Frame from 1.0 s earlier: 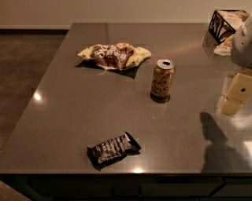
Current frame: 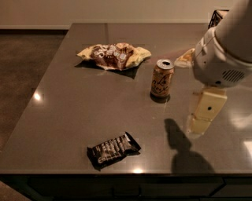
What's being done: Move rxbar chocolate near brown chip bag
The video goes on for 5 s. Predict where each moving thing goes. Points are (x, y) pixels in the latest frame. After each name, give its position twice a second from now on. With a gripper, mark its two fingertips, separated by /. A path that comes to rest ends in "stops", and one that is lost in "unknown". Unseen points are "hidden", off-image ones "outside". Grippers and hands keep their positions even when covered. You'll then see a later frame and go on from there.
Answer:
black rxbar chocolate bar: (114, 150) (114, 150) (114, 150) (114, 150) (114, 150) (114, 148) (113, 142) (111, 132) (104, 107) (99, 89) (103, 79)
robot gripper with beige fingers: (193, 136)/(176, 63) (163, 155)/(141, 81) (139, 168)/(117, 98) (135, 171)/(115, 109) (132, 170)/(117, 114) (129, 159)/(121, 128) (126, 149)/(124, 132) (123, 140)/(121, 125) (114, 114)/(113, 103) (107, 96)/(108, 86) (109, 87)/(110, 77)

